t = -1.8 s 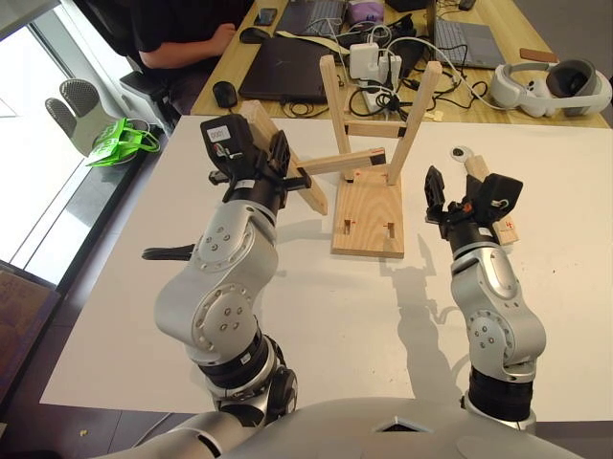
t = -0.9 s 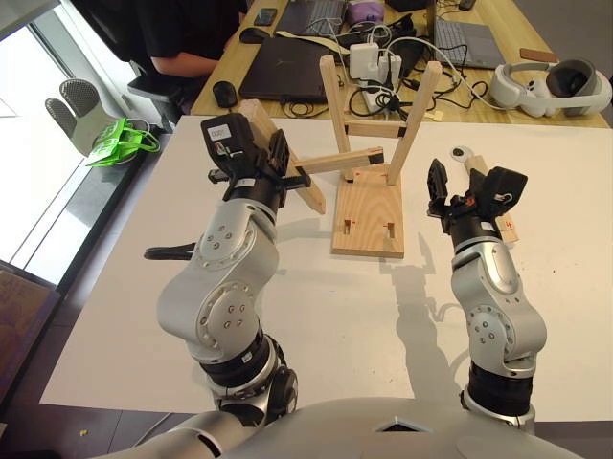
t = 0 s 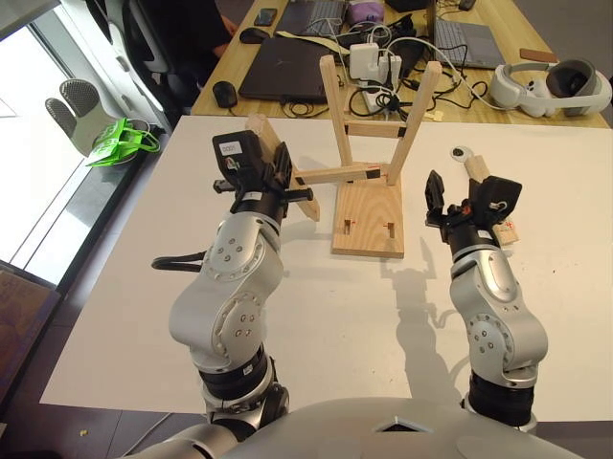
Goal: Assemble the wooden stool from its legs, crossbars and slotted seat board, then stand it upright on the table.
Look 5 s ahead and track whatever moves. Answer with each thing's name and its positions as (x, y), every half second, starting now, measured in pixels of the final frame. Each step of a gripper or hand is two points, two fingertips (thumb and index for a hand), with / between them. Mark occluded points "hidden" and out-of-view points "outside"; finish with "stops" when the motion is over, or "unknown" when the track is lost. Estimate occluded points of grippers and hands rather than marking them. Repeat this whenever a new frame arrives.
right gripper: (433, 170)/(472, 179) (430, 173)/(469, 181) (427, 175)/(466, 183) (427, 175)/(466, 183) (427, 175)/(466, 183) (427, 176)/(466, 184) (428, 182)/(466, 190) (428, 187)/(466, 195) (428, 187)/(467, 195) (428, 190)/(467, 199) (425, 206)/(464, 214)
person's hand: (228, 22)/(236, 28) (232, 21)/(239, 25) (236, 20)/(241, 23) outside outside (239, 13)/(244, 15) (233, 19)/(239, 23) (228, 24)/(235, 29) stops

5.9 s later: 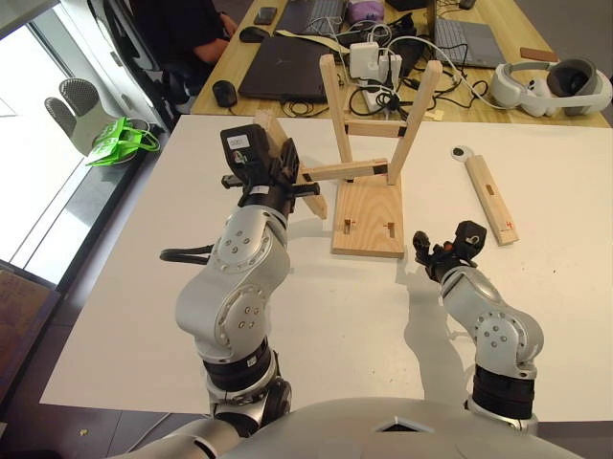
wooden leg with crossbar: (307, 164) (307, 162) (309, 156) (309, 154) (310, 151) (309, 145) (310, 146) (314, 153) (313, 163) (315, 171) (319, 180)
left gripper: (266, 141)/(290, 139) (265, 138)/(289, 136) (265, 132)/(290, 130) (265, 130)/(290, 127) (265, 127)/(290, 124) (264, 122)/(289, 119) (265, 123)/(290, 120) (269, 131)/(293, 127) (268, 143)/(291, 137) (271, 154)/(293, 147) (276, 164)/(298, 157)
right gripper: (419, 233)/(458, 240) (396, 233)/(434, 241) (386, 229)/(411, 243) (386, 226)/(405, 243) (384, 226)/(402, 243) (385, 225)/(403, 242) (390, 220)/(407, 239) (394, 218)/(410, 237) (396, 217)/(412, 236) (403, 213)/(418, 232) (413, 208)/(427, 228)
person's hand: (225, 17)/(236, 27) (237, 13)/(243, 17) outside outside outside outside outside outside outside outside outside

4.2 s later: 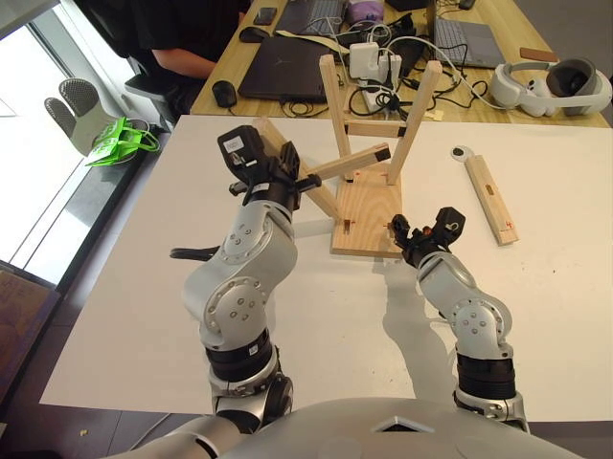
wooden leg with crossbar: (312, 166) (317, 175) (321, 183) (314, 178) (303, 163) (299, 160) (298, 165) (298, 173) (297, 181) (302, 183) (311, 184)
slotted seat board with two legs: (372, 173) (368, 172) (365, 172) (363, 171) (358, 171) (352, 171) stops
left gripper: (268, 147)/(290, 142) (273, 158)/(295, 151) (278, 169)/(300, 161) (271, 163)/(293, 154) (257, 146)/(281, 137) (253, 141)/(276, 133) (253, 146)/(276, 139) (254, 156)/(277, 149) (255, 165)/(279, 158) (263, 164)/(287, 159) (275, 160)/(298, 160)
right gripper: (397, 216)/(413, 235) (407, 211)/(422, 230) (417, 207)/(430, 226) (415, 205)/(426, 225) (392, 212)/(402, 233) (375, 218)/(386, 237) (379, 212)/(390, 232) (392, 200)/(402, 221) (402, 190)/(412, 212) (404, 191)/(413, 212) (417, 181)/(425, 201)

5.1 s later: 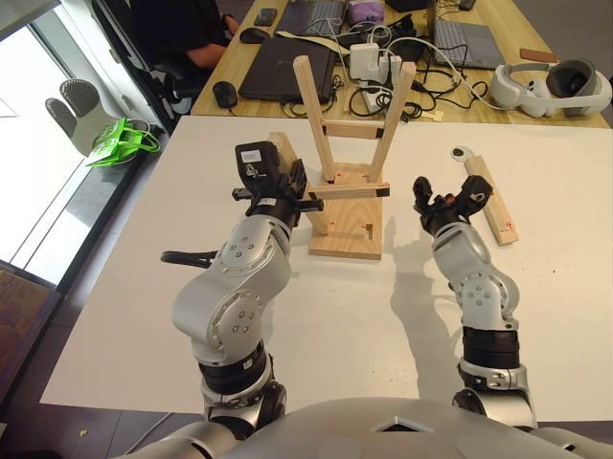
wooden leg marked 4: (491, 200) (491, 200) (492, 198) (493, 196) (491, 156) (485, 140) (470, 169) (460, 213) (457, 230) stops
left gripper: (277, 160)/(300, 160) (262, 150)/(298, 148) (242, 121)/(282, 118) (221, 86)/(262, 84) (205, 18)/(246, 14) (212, 1)/(253, 0) (242, 0)/(283, 0) (261, 0)/(302, 0) (269, 0)/(309, 1) (260, 0)/(299, 0) (250, 0)/(289, 1)
right gripper: (420, 178)/(428, 198) (497, 179)/(503, 199) (504, 199)/(516, 210) (493, 225)/(514, 225) (495, 164)/(519, 164) (492, 129)/(518, 128) (478, 175)/(501, 173) (467, 230)/(491, 228) (464, 219)/(481, 221) (466, 192)/(478, 192) (470, 190)/(480, 187)

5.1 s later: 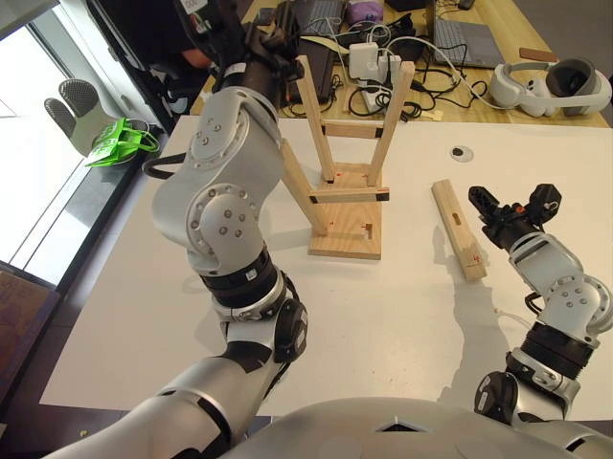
left gripper: (249, 0)/(288, 2) (236, 8)/(276, 8) (233, 18)/(273, 18) (230, 29)/(270, 27) (228, 37)/(267, 35) (226, 36)/(265, 34) (223, 35)/(262, 33) stops
right gripper: (470, 190)/(481, 187) (472, 184)/(483, 181) (468, 204)/(481, 203) (465, 224)/(479, 226) (460, 240)/(477, 244) (453, 242)/(475, 246) stops

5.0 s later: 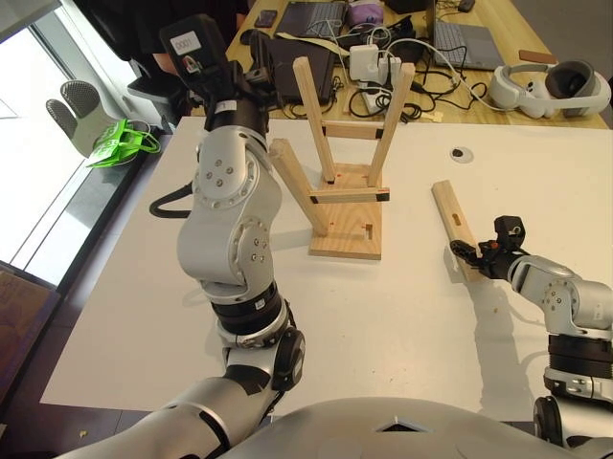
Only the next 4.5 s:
wooden leg marked 4: (459, 229) (461, 229) (466, 217) (475, 167) (491, 60) (484, 38) (469, 36) (460, 34) (453, 31) (449, 28)
left gripper: (219, 32)/(259, 31) (220, 29)/(259, 27) (221, 29)/(260, 27) (221, 20)/(261, 18) (239, 0)/(282, 0) (302, 0)/(338, 0) (324, 0)/(359, 0) (341, 0)/(374, 0) (350, 0)/(382, 0) (354, 0)/(387, 0)
right gripper: (451, 243)/(476, 245) (458, 245)/(482, 241) (462, 234)/(487, 229) (469, 190)/(495, 186) (478, 96)/(511, 92) (468, 75)/(506, 70) (454, 74)/(492, 66) (446, 71)/(483, 62) (440, 69)/(477, 59) (434, 64)/(472, 56)

